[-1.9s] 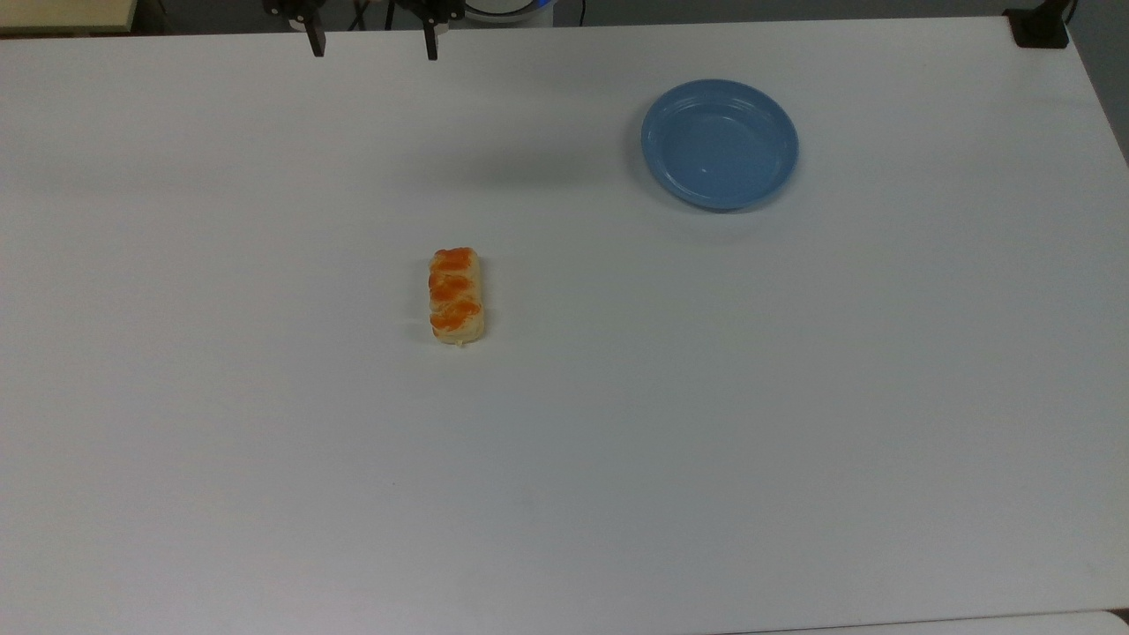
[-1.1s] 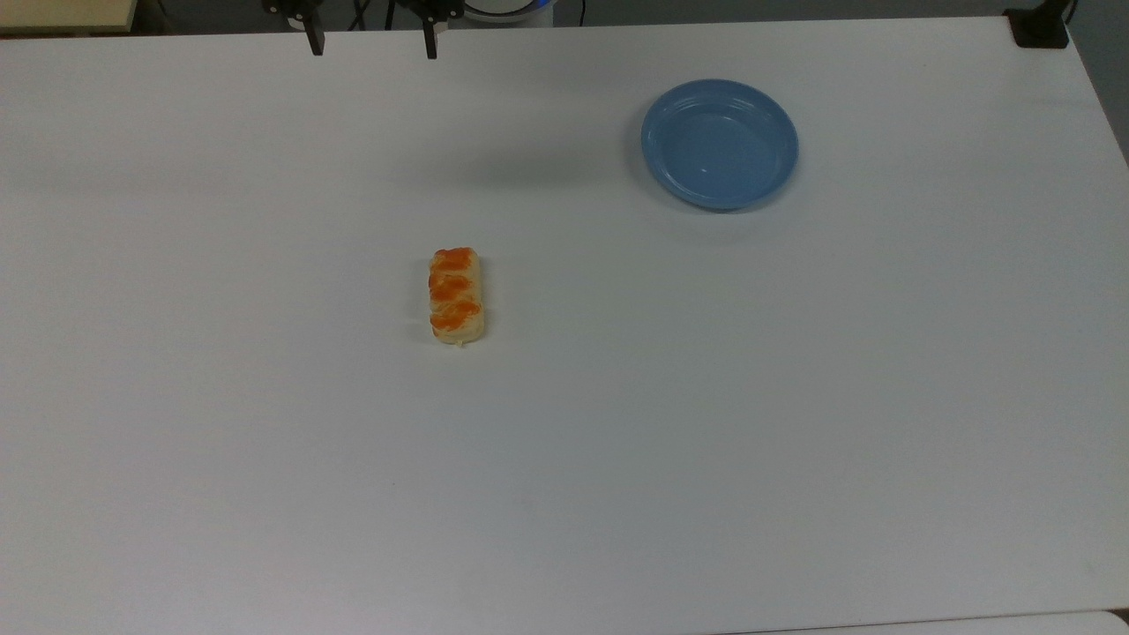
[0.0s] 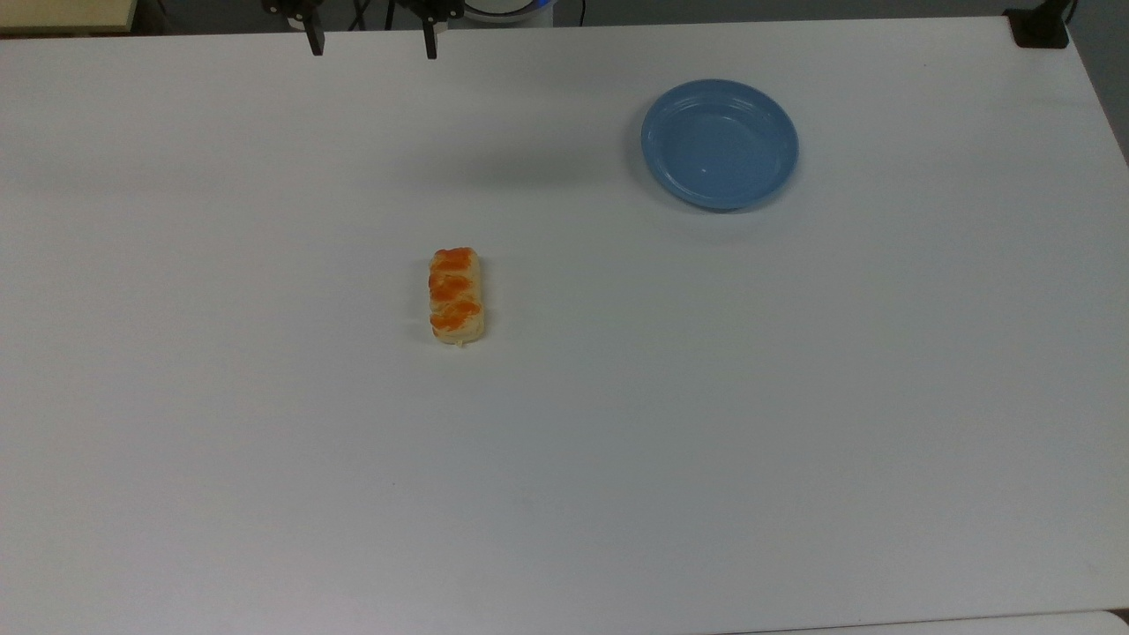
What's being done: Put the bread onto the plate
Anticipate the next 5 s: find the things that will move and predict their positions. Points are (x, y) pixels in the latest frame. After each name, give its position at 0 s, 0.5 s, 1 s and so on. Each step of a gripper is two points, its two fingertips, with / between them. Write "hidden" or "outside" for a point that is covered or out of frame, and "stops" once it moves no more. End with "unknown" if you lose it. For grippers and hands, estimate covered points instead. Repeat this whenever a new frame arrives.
gripper: (328, 50)/(428, 56) (328, 50)/(428, 56) (329, 52)/(429, 58) (331, 54)/(430, 60) (329, 58)/(427, 64) (318, 58)/(417, 65) (299, 63)/(399, 67) (308, 117)/(401, 116) (359, 222)/(444, 224) (399, 263)/(479, 265) (425, 300)/(499, 304)

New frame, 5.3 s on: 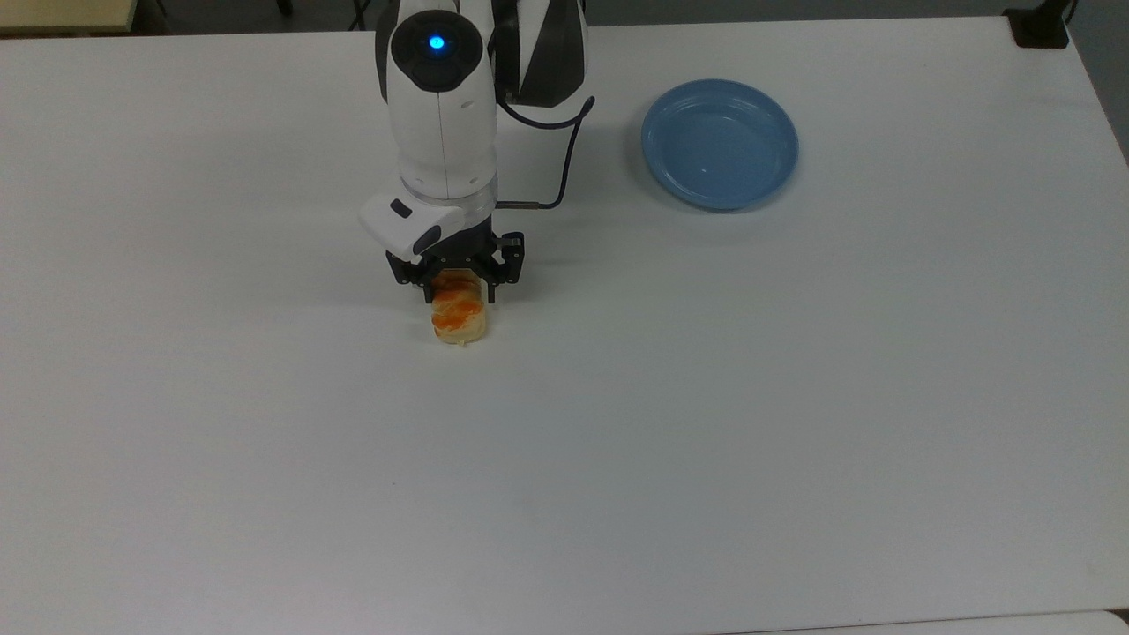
orange-topped bread: (459, 295) (481, 257) (578, 135) (673, 73) (714, 84) (715, 123) (700, 146) stops
gripper: (437, 306)/(493, 309) (456, 283)/(495, 284) (555, 139)/(597, 137) (683, 78)/(725, 78) (721, 100)/(760, 101) (719, 145)/(758, 148) (699, 150)/(771, 155) (627, 103)/(709, 117) (445, 39)/(537, 58) (297, 2)/(395, 12) (269, 4)/(366, 11)

